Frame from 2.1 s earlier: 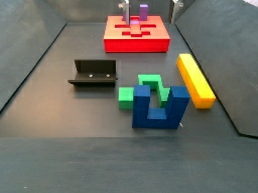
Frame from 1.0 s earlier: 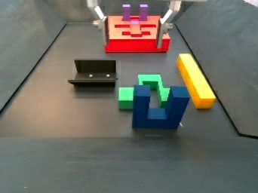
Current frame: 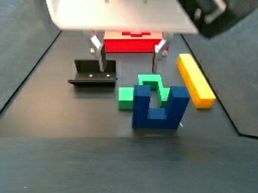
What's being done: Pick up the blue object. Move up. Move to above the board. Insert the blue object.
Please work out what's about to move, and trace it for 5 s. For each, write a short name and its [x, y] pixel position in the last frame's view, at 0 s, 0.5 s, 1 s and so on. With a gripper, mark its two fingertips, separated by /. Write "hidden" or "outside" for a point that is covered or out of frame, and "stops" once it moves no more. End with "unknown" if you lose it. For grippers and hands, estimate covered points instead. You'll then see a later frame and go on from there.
blue U-shaped block: [158, 108] [158, 108] [157, 108] [155, 106] [153, 105] [155, 103] [154, 101] [155, 83] [165, 37] [165, 2] hidden
gripper: [104, 68]/[150, 71] [104, 83]/[149, 86] [112, 91]/[155, 92] [114, 100]/[155, 102] [125, 98]/[143, 99] [128, 96]/[146, 97] [126, 94]/[143, 95] [126, 79]/[145, 80] [126, 20]/[152, 20] outside outside

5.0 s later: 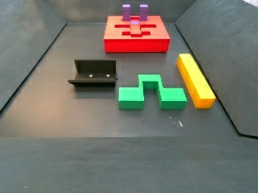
blue U-shaped block: hidden hidden hidden hidden hidden hidden [136, 4] [137, 7] [138, 11] [140, 16] [138, 19]
gripper: outside outside outside outside outside outside outside outside [121, 4]/[132, 4] [123, 9]/[134, 10] [121, 11]/[132, 12]

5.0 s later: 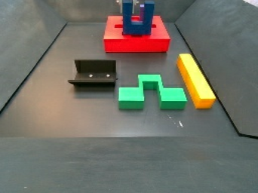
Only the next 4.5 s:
blue U-shaped block: [138, 19] [137, 20] [135, 20] [136, 20] [137, 20] [137, 20] [137, 21] [137, 23] [137, 28] [137, 32]
gripper: [121, 11]/[132, 12] [121, 12]/[131, 12] [118, 12]/[129, 13] [119, 12]/[130, 13] [120, 12]/[130, 12] [119, 12]/[130, 13] [120, 12]/[131, 12] [121, 14]/[132, 14] [121, 23]/[132, 23] [121, 26]/[131, 26]

